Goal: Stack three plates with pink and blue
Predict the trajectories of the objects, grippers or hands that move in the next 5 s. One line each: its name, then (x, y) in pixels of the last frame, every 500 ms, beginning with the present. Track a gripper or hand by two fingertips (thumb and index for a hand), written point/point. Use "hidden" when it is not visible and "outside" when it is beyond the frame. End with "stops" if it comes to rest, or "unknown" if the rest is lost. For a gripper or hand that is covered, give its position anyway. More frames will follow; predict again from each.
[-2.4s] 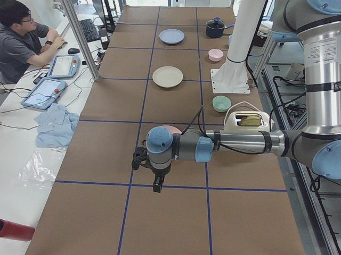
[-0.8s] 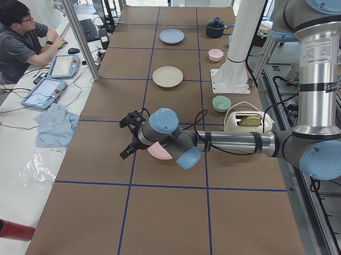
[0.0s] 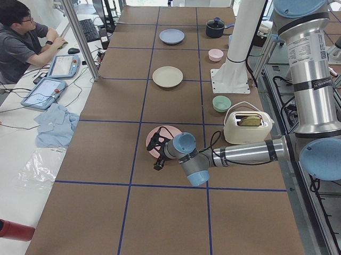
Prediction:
pink plate: (165, 142) (165, 142) (165, 141) (167, 140) (166, 131) (162, 107) (158, 84) (162, 77) (166, 74) (168, 75) (169, 76)
hand on the left: (54, 36)/(58, 37) (54, 36)/(58, 37) (52, 37)/(54, 38) (45, 41)/(44, 43) (39, 40)/(36, 42) (34, 30)/(30, 28) (29, 20)/(26, 15) (28, 20)/(25, 15) (27, 19)/(23, 14) (24, 16)/(20, 11) (22, 14)/(19, 10)
hand on the right: (63, 40)/(67, 42) (63, 40)/(67, 42) (63, 40)/(67, 42) (63, 40)/(67, 42) (63, 40)/(67, 42) (63, 40)/(67, 42) (63, 40)/(67, 42) (63, 40)/(67, 42) (64, 40)/(68, 42) (66, 40)/(71, 42) (67, 41)/(73, 43)
robot's left gripper: (155, 164)/(163, 149) (162, 162)/(166, 148) (163, 165)/(165, 156) (164, 159)/(164, 158) (166, 149)/(167, 148) (159, 129)/(159, 129) (155, 97)/(155, 97) (162, 81)/(162, 81) (167, 83)/(167, 82) stops

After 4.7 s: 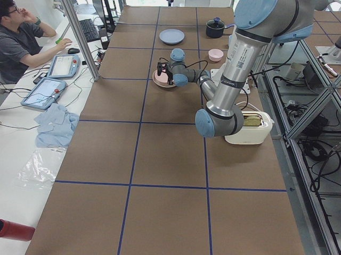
blue plate: (172, 37) (172, 37) (172, 37) (172, 37) (172, 36) (171, 36) (170, 37) (168, 41) (164, 48) (161, 55) (164, 62)
hand on the left: (22, 14)/(19, 10) (22, 14)/(19, 10) (22, 14)/(19, 10) (22, 14)/(19, 10) (22, 14)/(19, 10) (22, 14)/(19, 10) (22, 14)/(19, 10) (22, 14)/(19, 10) (22, 14)/(19, 10) (22, 14)/(19, 10) (47, 16)/(47, 12)
hand on the right: (66, 40)/(72, 41) (68, 42)/(74, 44) (70, 44)/(76, 46) (72, 46)/(79, 48) stops
robot's left gripper: (169, 83)/(169, 82) (167, 84)/(167, 80) (164, 86)/(166, 76) (163, 87)/(167, 76) (163, 87)/(167, 76) (163, 87)/(167, 76) (162, 87)/(166, 76) (157, 88)/(162, 77) (140, 100)/(148, 91) (125, 119)/(137, 111) (124, 123)/(136, 114)
robot's right gripper: (169, 6)/(167, 1) (169, 6)/(167, 1) (170, 11)/(168, 7) (170, 26)/(169, 21) (172, 30)/(171, 27) (171, 30)/(171, 29) (170, 30)/(170, 29) (160, 30)/(160, 30) (154, 39)/(154, 39) (164, 53)/(164, 53) (172, 61)/(172, 61)

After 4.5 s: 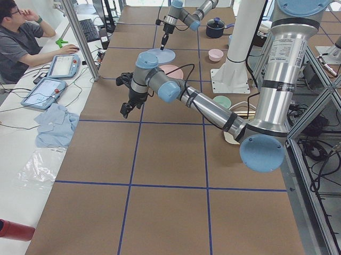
blue plate: (160, 56) (165, 63) (169, 70) (169, 72) stops
hand on the left: (22, 14)/(19, 10) (49, 16)/(49, 12) (75, 18)/(79, 15) (83, 19)/(88, 17) (84, 21)/(90, 20) (85, 23)/(91, 22) stops
robot's left gripper: (124, 119)/(137, 111) (124, 123)/(136, 114) (124, 123)/(137, 115) (124, 124)/(137, 116) (130, 134)/(141, 124) (131, 159)/(140, 146) (147, 181)/(150, 163) (159, 186)/(160, 166) (155, 190)/(156, 170) (149, 191)/(151, 171) (147, 191)/(150, 171)
robot's right gripper: (165, 54)/(165, 54) (172, 61)/(172, 61) (172, 61)/(172, 61) (170, 62)/(170, 60) (162, 54)/(163, 48) (152, 30)/(151, 23) (156, 12)/(154, 6) (169, 5)/(168, 0) (174, 3)/outside stops

